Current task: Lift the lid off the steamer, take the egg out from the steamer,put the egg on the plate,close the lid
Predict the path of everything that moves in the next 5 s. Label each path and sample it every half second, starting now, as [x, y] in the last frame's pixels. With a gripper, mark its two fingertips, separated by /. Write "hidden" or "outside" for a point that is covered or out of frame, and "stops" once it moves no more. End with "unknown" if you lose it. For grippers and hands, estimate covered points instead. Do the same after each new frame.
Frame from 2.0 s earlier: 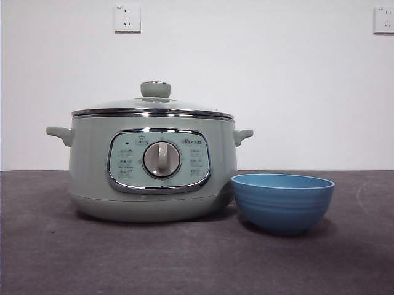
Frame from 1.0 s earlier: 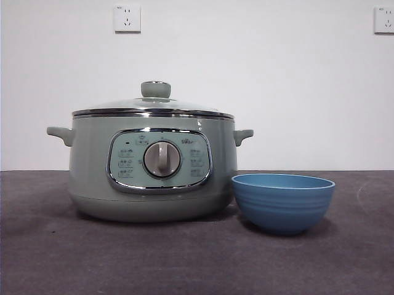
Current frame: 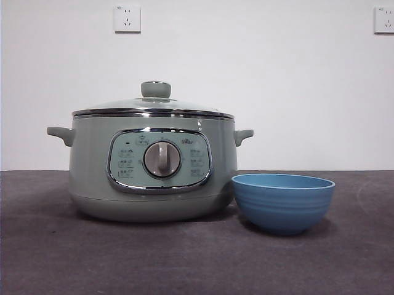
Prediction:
glass lid with green knob: [153, 104] [153, 104] [153, 104] [153, 104] [153, 104] [153, 104] [152, 104] [137, 61] hidden hidden hidden
left gripper: outside outside outside [118, 35]/[161, 23] [137, 84]/[178, 82] [151, 97]/[177, 97] [152, 97]/[173, 97] [139, 49]/[162, 46] outside outside outside
right gripper: outside outside outside outside outside outside outside outside [196, 13]/[238, 57] [137, 88]/[183, 109] [125, 152]/[163, 160]

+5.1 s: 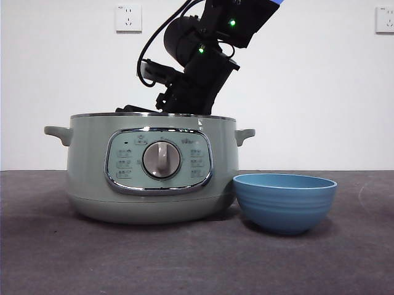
glass lid with green knob: hidden hidden hidden [86, 13] [103, 32] [108, 36] [130, 78] [145, 98] [156, 102] stops
brown egg: hidden hidden [258, 24] [321, 11] hidden hidden hidden hidden hidden hidden hidden
left gripper: outside outside outside outside [117, 22]/[141, 18] [117, 22]/[141, 18] [135, 64]/[157, 61] [147, 86]/[169, 85] [156, 92]/[178, 91] [158, 94]/[180, 93] [156, 95]/[178, 94]
right gripper: [126, 163]/[161, 169] [158, 119]/[183, 122] [232, 29]/[261, 29] [285, 62]/[313, 64] [268, 181]/[296, 185] [258, 204]/[286, 211] [275, 56]/[306, 68] outside outside outside outside

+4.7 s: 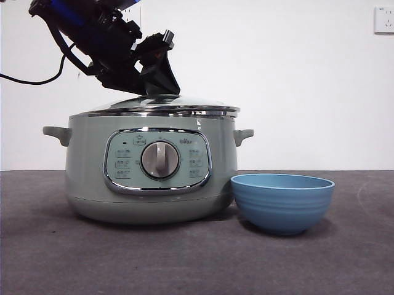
glass lid with green knob: [158, 103] [156, 103] [154, 103] [151, 104] stops
left gripper: [158, 95]/[179, 93] [156, 95]/[177, 94] [154, 95]/[175, 95] [152, 96]/[173, 96] [150, 96]/[172, 96] [121, 49]/[164, 36] outside outside outside outside outside

